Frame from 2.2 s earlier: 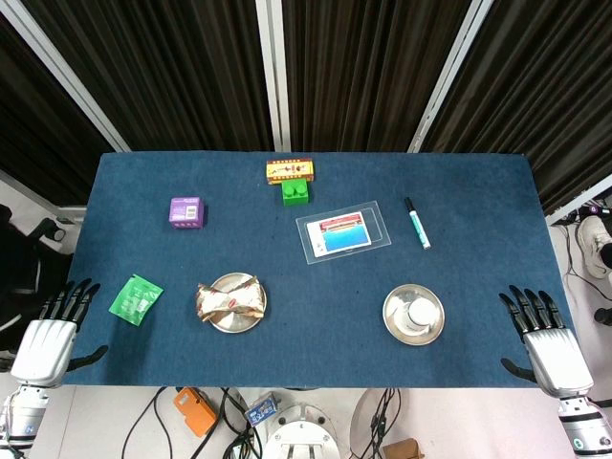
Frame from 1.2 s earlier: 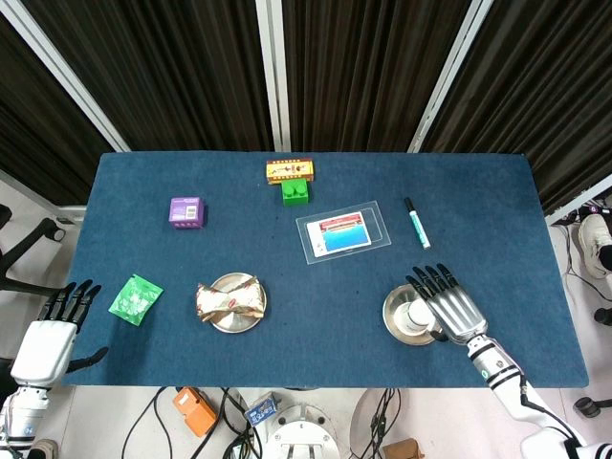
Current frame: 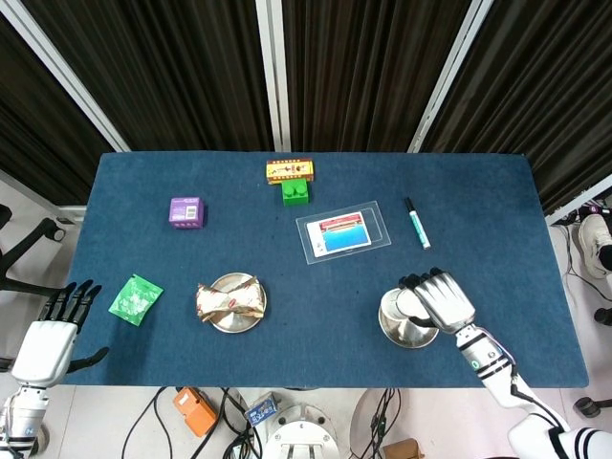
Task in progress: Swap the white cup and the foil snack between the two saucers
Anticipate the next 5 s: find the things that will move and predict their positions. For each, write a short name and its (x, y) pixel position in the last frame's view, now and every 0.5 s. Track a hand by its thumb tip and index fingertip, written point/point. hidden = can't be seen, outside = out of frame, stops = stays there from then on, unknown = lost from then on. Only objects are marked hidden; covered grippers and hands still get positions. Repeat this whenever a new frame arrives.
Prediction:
white cup: (402, 304) (350, 275) (320, 276) stops
gold foil snack: (230, 300) (230, 300) (230, 300) (230, 300) (231, 300) (231, 299) (243, 295) (313, 324) stops
left robot hand: (108, 348)/(100, 286) (108, 347)/(102, 285) (109, 347)/(103, 284) (139, 349)/(136, 289) (209, 347)/(222, 296) (236, 320)/(246, 273) (248, 306)/(253, 279) (318, 338)/(325, 309) (332, 352)/(354, 300) (326, 309)/(341, 254) (314, 293)/(324, 245)
right robot hand: (410, 318)/(400, 283) (358, 289)/(348, 253) (335, 291)/(320, 251) (378, 303)/(362, 247) (482, 338)/(484, 278) (497, 347)/(499, 284) (495, 347)/(497, 284) (496, 343)/(501, 280) (504, 339)/(513, 276) stops

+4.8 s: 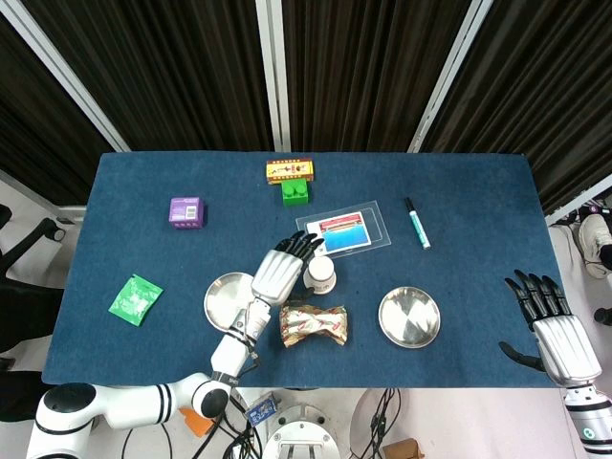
white cup: (319, 274) (319, 274) (319, 274) (304, 269) (229, 284) (231, 290) stops
gold foil snack: (314, 324) (314, 324) (314, 324) (314, 324) (314, 324) (314, 324) (314, 324) (314, 324) (317, 322) (345, 315) (404, 304)
left robot hand: (312, 292)/(323, 240) (317, 295)/(325, 253) (322, 289)/(325, 254) (308, 285)/(308, 247) (234, 299)/(231, 262) (231, 311)/(234, 266) (201, 322)/(207, 264) (161, 325)/(160, 264) (150, 324)/(147, 264) stops
right robot hand: (500, 343)/(505, 279) (506, 341)/(514, 277) (507, 340)/(515, 276) (508, 340)/(517, 276) (502, 341)/(509, 278) (497, 341)/(502, 278) (449, 342)/(441, 282) (367, 344)/(340, 290) (331, 342)/(308, 297) (356, 331)/(343, 297) (413, 322)/(405, 288)

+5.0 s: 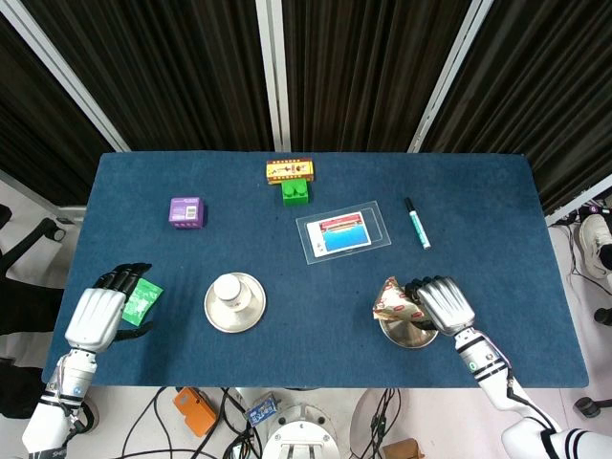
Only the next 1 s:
left robot hand: (152, 323)/(151, 265) (148, 328)/(147, 267) (109, 349)/(99, 288)
right robot hand: (413, 322)/(405, 288) (415, 335)/(394, 278) (503, 354)/(511, 291)

